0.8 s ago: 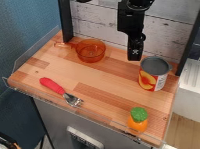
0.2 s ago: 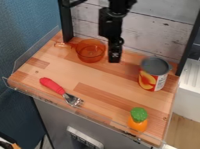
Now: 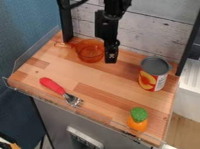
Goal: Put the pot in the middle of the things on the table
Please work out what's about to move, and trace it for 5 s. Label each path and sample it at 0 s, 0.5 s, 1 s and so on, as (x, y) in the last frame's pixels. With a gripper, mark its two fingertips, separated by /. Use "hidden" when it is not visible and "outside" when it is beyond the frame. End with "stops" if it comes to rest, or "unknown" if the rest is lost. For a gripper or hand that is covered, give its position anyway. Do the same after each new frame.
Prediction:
orange transparent pot: (87, 50) (87, 50) (87, 50) (87, 50) (85, 50) (89, 60) (99, 78) (107, 93) (110, 93) stops
black robot gripper: (110, 63)/(113, 52) (99, 64)/(102, 55) (94, 65)/(96, 60) (91, 65)/(92, 62) (86, 65)/(89, 62) (83, 78)/(89, 75) (85, 101)/(95, 97) (88, 119)/(100, 114) (94, 118)/(105, 114) (98, 110)/(110, 100) (101, 103)/(114, 85)

